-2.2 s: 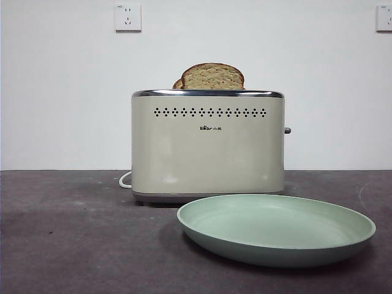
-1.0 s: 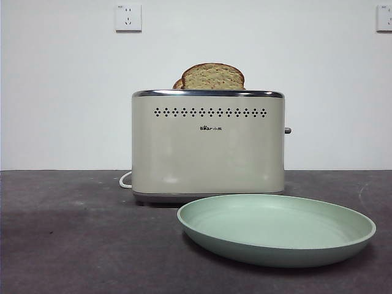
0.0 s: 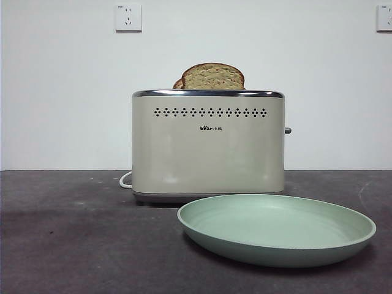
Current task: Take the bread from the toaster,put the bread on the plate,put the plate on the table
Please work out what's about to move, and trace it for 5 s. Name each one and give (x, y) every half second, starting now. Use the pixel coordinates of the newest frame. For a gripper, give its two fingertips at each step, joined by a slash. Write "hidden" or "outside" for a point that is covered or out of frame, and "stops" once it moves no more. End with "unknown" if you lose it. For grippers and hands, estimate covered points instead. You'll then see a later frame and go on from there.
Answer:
slice of bread: (213, 107) (213, 107) (213, 107) (213, 107) (213, 107) (211, 104) (209, 101) (184, 32) (119, 0) (59, 0) (56, 32)
left gripper: outside outside outside (210, 55)/(178, 68) (212, 75)/(193, 79) (206, 76)/(198, 77) (199, 72)/(194, 74) (189, 16)/(184, 17) outside outside outside

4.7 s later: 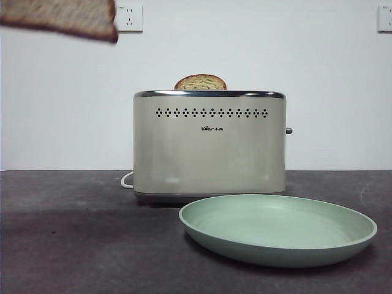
slice of bread: (56, 0) (56, 46) (56, 63) (54, 63) (55, 63) (68, 52) (115, 59) (165, 121) (178, 146) (178, 162) (174, 171)
light green plate: (276, 230) (276, 230) (276, 230) (273, 229) (277, 163) (272, 109) (230, 175) (213, 183) (205, 188) (187, 186) (181, 185)
left gripper: outside outside outside outside outside outside outside (145, 52)/(137, 60) (157, 86)/(147, 92) (169, 107)/(147, 123) (175, 108)/(141, 142)
right gripper: outside (338, 141)/(391, 153) (329, 183)/(374, 194) (329, 214)/(348, 219) (339, 155)/(346, 157) (337, 100)/(344, 101) (300, 148)/(307, 148) (284, 151)/(291, 150) (279, 151)/(286, 150) (268, 149)/(276, 148) (266, 150)/(273, 148)

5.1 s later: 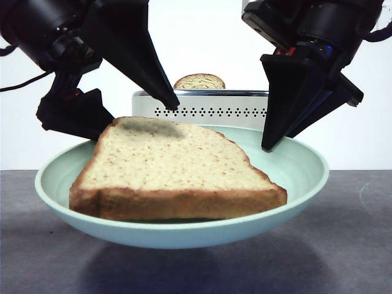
slice of bread: (173, 173) (179, 180) (172, 172) (176, 206) (190, 221) (195, 226) stops
light green plate: (181, 186) (181, 185) (173, 177) (183, 209) (199, 227) (204, 233) stops
left gripper: (176, 106)/(138, 146) (186, 34)/(148, 83) outside outside outside outside outside outside outside outside outside
right gripper: (266, 150)/(274, 149) (266, 150)/(274, 149) (260, 147)/(268, 146) (262, 187)/(270, 187) (267, 208)/(293, 210) (286, 106)/(331, 135) outside outside outside outside outside

